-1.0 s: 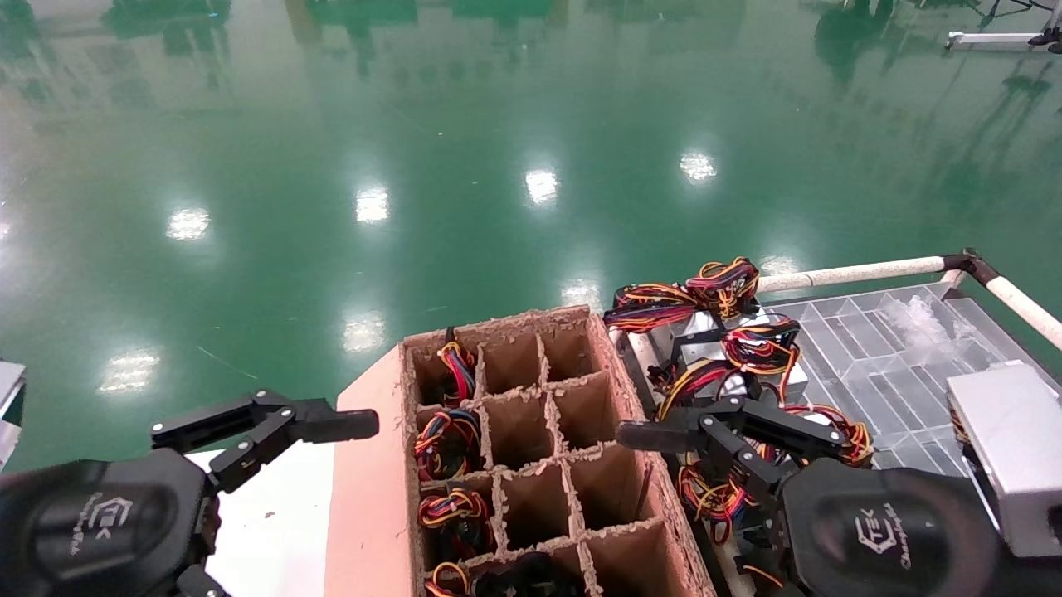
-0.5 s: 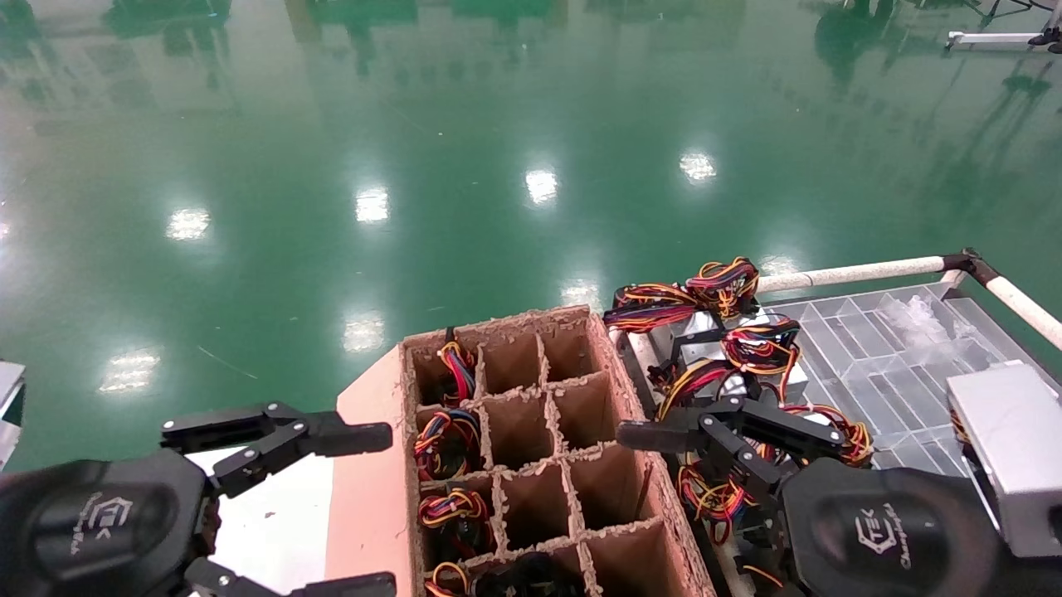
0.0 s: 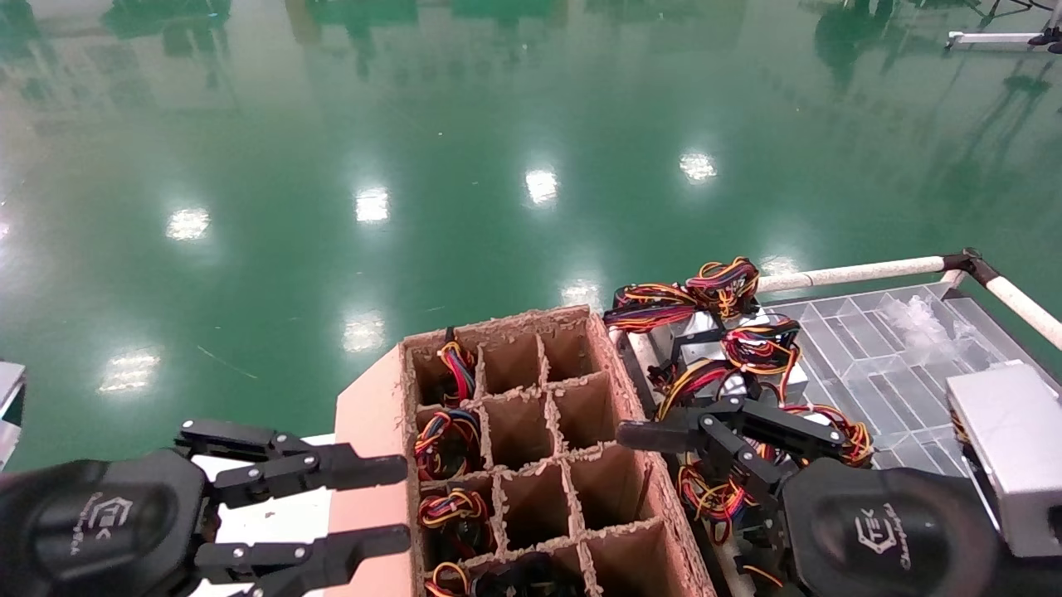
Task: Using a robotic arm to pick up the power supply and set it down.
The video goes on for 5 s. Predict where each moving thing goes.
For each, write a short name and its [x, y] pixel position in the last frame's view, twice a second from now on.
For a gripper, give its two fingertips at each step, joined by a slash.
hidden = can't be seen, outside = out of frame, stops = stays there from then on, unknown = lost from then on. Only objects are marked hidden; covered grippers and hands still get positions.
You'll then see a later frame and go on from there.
grey power supply with black cables: [533, 584] [533, 584] [533, 584] [533, 584] [533, 584] [533, 584] [539, 570] [616, 490] [790, 344] [902, 353] [972, 465]
robot's left gripper: [399, 540]/[398, 457] [405, 510]/[404, 482] [404, 519]/[403, 474] [394, 557]/[393, 446] [375, 594]/[378, 424] outside/[373, 420] stops
robot's right gripper: outside/[627, 477] outside/[601, 571] outside/[562, 581] outside/[537, 572] outside outside [552, 586]/[553, 578] [573, 431]/[575, 423] [766, 213]/[769, 205] outside outside

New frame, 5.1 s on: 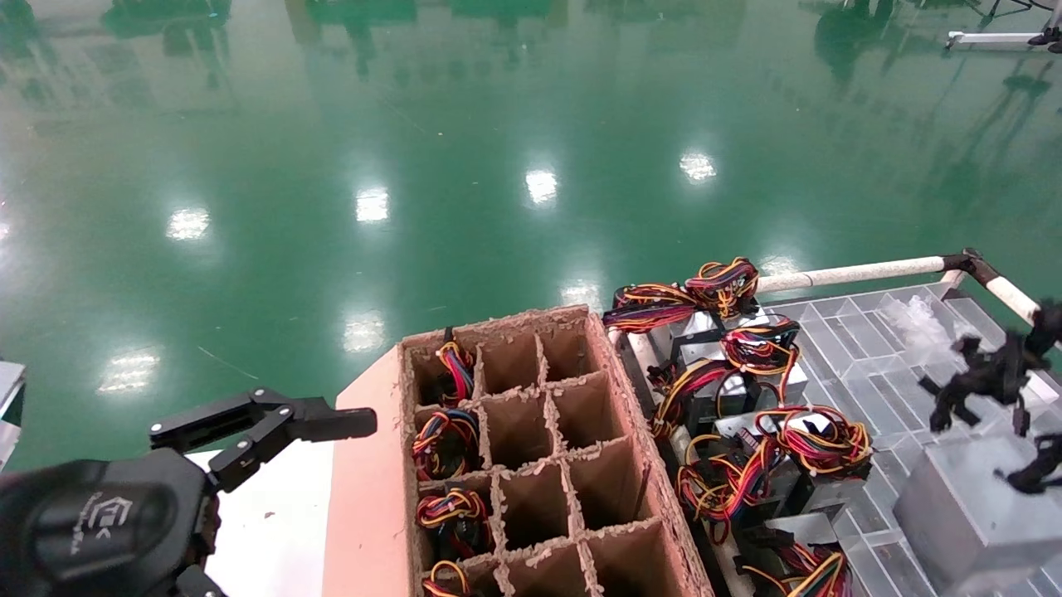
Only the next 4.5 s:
grey power supply with black cables: [986, 488] [946, 541] [919, 536] [929, 538] [925, 541] [908, 541] [892, 538] stops
robot's right gripper: outside [1012, 457]/[1015, 451] [966, 460]/[969, 455] [1023, 450]/[1026, 446] [1040, 454]/[1043, 450] [1001, 461]/[1005, 456] [990, 464]/[1000, 450] [923, 469]/[947, 428] [839, 483]/[866, 409] [759, 509]/[777, 410]

